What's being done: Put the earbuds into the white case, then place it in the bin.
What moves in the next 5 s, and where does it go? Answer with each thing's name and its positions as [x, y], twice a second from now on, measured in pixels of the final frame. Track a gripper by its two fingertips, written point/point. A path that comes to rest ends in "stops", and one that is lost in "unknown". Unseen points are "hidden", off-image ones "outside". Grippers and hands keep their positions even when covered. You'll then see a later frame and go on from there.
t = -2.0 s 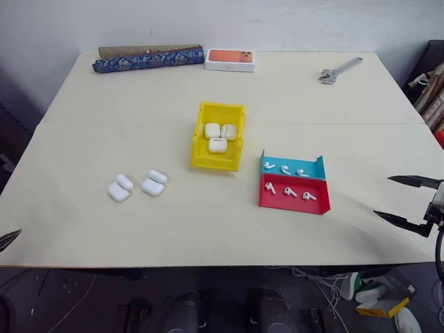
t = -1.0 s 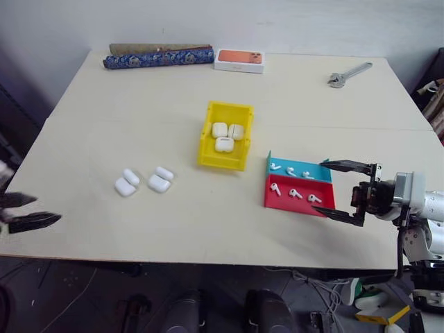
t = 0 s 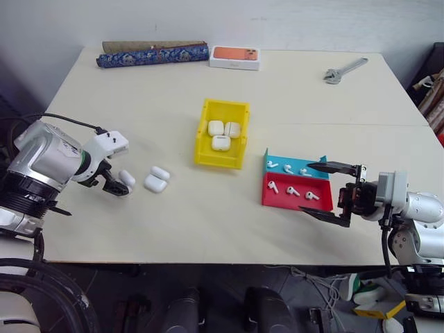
white earbud case: [123, 184] [125, 183] [124, 182] [127, 186] [151, 173] [222, 182] [236, 186] [234, 189] [232, 192] [232, 193] [234, 196]
white earbud: [312, 196] [313, 196] [310, 195] [308, 194] [311, 195] [308, 194] [311, 196] [315, 197] [318, 198] stops
white earbud: [305, 172] [306, 173] [304, 172] [301, 171] [304, 172] [302, 171] [304, 173] [307, 174] [309, 175] stops
left gripper: [129, 192]/[112, 169] [136, 196]/[120, 173] [135, 198]/[120, 175] [135, 198]/[118, 179] [163, 194]/[147, 171] [235, 203]/[220, 174] [249, 207]/[234, 177] [247, 210]/[232, 180] [245, 212]/[231, 183] [244, 212]/[230, 184] [247, 216]/[233, 187]
right gripper: [298, 206]/[307, 165] [299, 206]/[307, 165] [298, 205]/[307, 163] [296, 201]/[307, 160] [318, 198]/[334, 161] [349, 205]/[368, 175] [339, 202]/[352, 176] [328, 202]/[337, 182] [318, 202]/[322, 188] [317, 202]/[320, 192] [319, 202]/[321, 196]

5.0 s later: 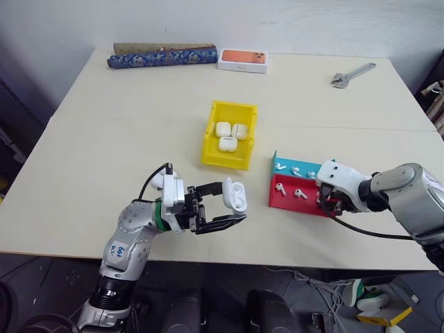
white earbud case: [234, 196] [234, 196] [233, 195] [237, 185] [240, 183] [241, 186] [231, 188] [221, 190] [226, 191] stops
white earbud: [321, 200] [321, 199] [302, 190] [278, 149] [249, 170] [248, 175] [237, 179] [225, 183] [230, 184] stops
white earbud: [313, 176] [313, 176] [314, 176] [312, 175] hidden hidden hidden [302, 171] [309, 174] stops
left gripper: [247, 216]/[233, 187] [247, 216]/[233, 187] [246, 216]/[232, 186] [249, 207]/[235, 176] [252, 206]/[238, 175] [253, 208]/[240, 178] [244, 209]/[230, 181] [234, 210]/[219, 183] [238, 210]/[224, 184] stops
right gripper: [319, 202]/[321, 196] [319, 201]/[321, 196] [298, 193]/[300, 185] [274, 153]/[276, 141] [245, 174]/[247, 161] [258, 179]/[261, 165] [311, 184]/[324, 164] [364, 189]/[386, 163] [315, 173]/[322, 158] [306, 174]/[310, 163] [306, 175]/[309, 166]

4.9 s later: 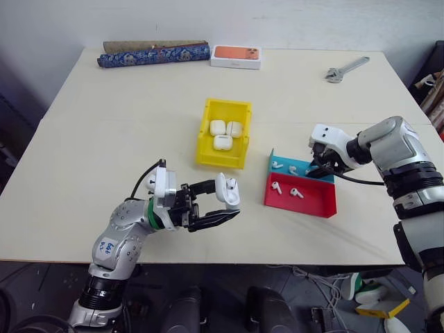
white earbud case: [228, 191] [228, 191] [233, 178] [239, 165] [238, 162] [233, 162] [228, 169] [238, 187] [237, 191] stops
white earbud: [232, 184] [232, 184] [237, 171] [242, 158] [239, 155] [235, 154] [228, 158] hidden hidden hidden hidden
white earbud: [309, 173] [309, 171] [284, 158] [258, 146] [245, 154] [239, 162] [231, 171] hidden hidden [241, 198] hidden
left gripper: [240, 210]/[225, 185] [240, 210]/[225, 185] [246, 197]/[231, 171] [253, 184]/[236, 158] [251, 180]/[234, 155] [246, 180]/[230, 156] [239, 186]/[225, 162] [245, 201]/[235, 175] [242, 206]/[235, 180] stops
right gripper: [306, 176]/[309, 166] [307, 174]/[309, 167] [280, 162]/[283, 154] [254, 150]/[258, 140] [252, 166]/[254, 153] [265, 187]/[262, 168] [277, 193]/[273, 172] [235, 183]/[234, 176] [238, 179]/[238, 175] [241, 187]/[241, 183] [237, 194]/[237, 190]

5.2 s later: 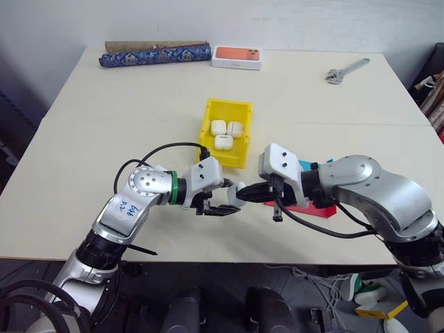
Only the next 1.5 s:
white earbud case: [237, 195] [205, 175] [214, 152] [225, 139]
left gripper: [241, 209]/[234, 184] [211, 190]/[202, 166] [223, 159]/[209, 136] [237, 136]/[219, 115]
right gripper: [236, 197]/[236, 193] [295, 187]/[301, 175] [317, 179]/[340, 156] [329, 178]/[365, 149]

